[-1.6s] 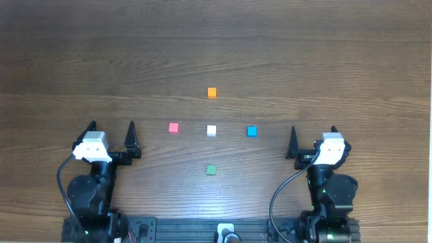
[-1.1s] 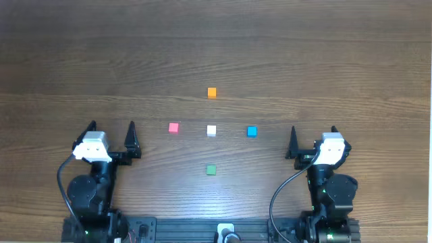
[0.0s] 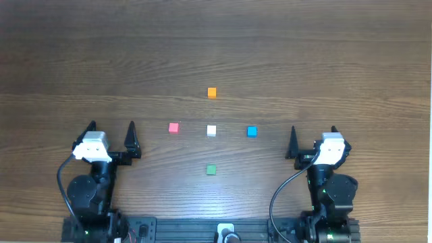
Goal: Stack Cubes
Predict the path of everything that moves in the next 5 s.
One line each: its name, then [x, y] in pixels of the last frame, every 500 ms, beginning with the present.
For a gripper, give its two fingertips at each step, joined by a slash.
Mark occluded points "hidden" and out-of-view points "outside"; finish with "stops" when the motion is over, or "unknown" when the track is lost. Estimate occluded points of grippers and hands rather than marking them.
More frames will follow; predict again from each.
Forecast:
robot's left gripper: [97, 122]/[133, 122] [116, 115]/[150, 120] [154, 120]/[186, 122] [160, 127]/[190, 128] [162, 126]/[189, 125] [164, 127]/[187, 127] [169, 128]/[182, 127] [173, 127]/[178, 127] [198, 120]/[205, 119] [208, 127]/[215, 127] [211, 127]/[217, 126]

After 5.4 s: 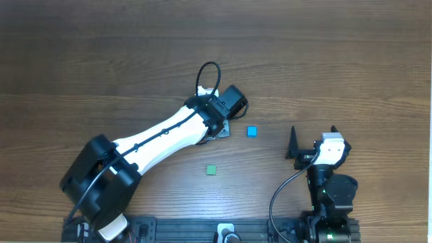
robot's left gripper: [209, 125]/[215, 125] [210, 126]/[216, 125] [210, 125]/[217, 124] [208, 126]/[219, 125] [209, 98]/[232, 96] [204, 90]/[225, 89] [207, 92]/[225, 91] [210, 93]/[220, 92] [211, 94]/[217, 94] [214, 98]/[220, 98] [210, 120]/[216, 119]

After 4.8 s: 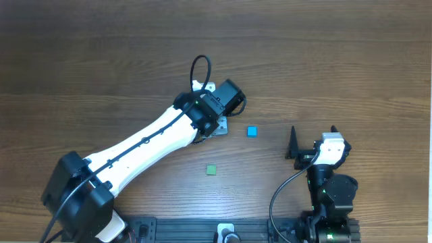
robot's left gripper: [207, 123]/[213, 122] [211, 121]/[218, 120] [212, 121]/[218, 121] [212, 122]/[218, 121] [211, 123]/[218, 122] [211, 123]/[218, 122] [205, 124]/[223, 122] [182, 91]/[214, 80] [102, 53]/[140, 42] [94, 109]/[129, 109] [110, 121]/[142, 124]

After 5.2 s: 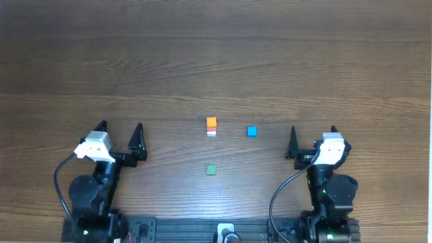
robot's right gripper: [296, 127]/[333, 126] [296, 127]/[333, 126] [296, 126]/[333, 124] [268, 130]/[292, 119] [243, 142]/[269, 137] [218, 156]/[250, 151] [200, 172]/[232, 170] [202, 173]/[232, 174] [207, 170]/[225, 171] [208, 169]/[221, 170] [210, 170]/[219, 170]

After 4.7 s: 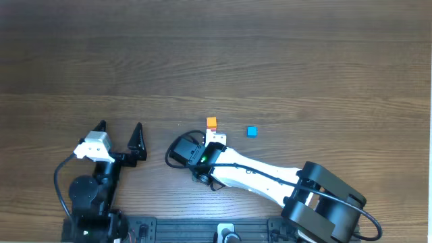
robot's right gripper: [208, 169]/[220, 170] [210, 169]/[218, 170] [211, 169]/[216, 170] [216, 166]/[219, 166] [213, 114]/[216, 114] [213, 117]/[216, 117] [213, 120]/[216, 120] [211, 119]/[214, 119] [211, 119]/[214, 119] [208, 119]/[217, 119] [198, 119]/[230, 118]

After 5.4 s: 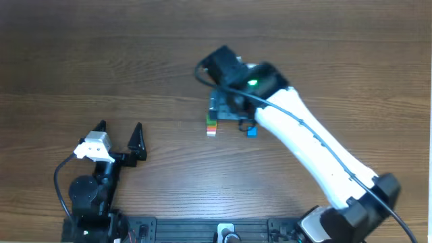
robot's right gripper: [219, 110]/[255, 112] [244, 121]/[275, 125] [239, 130]/[267, 133] [242, 130]/[262, 131] [249, 133]/[259, 133] [251, 132]/[257, 133] [254, 132]/[258, 132] [220, 108]/[225, 107] [211, 118]/[215, 118] stops

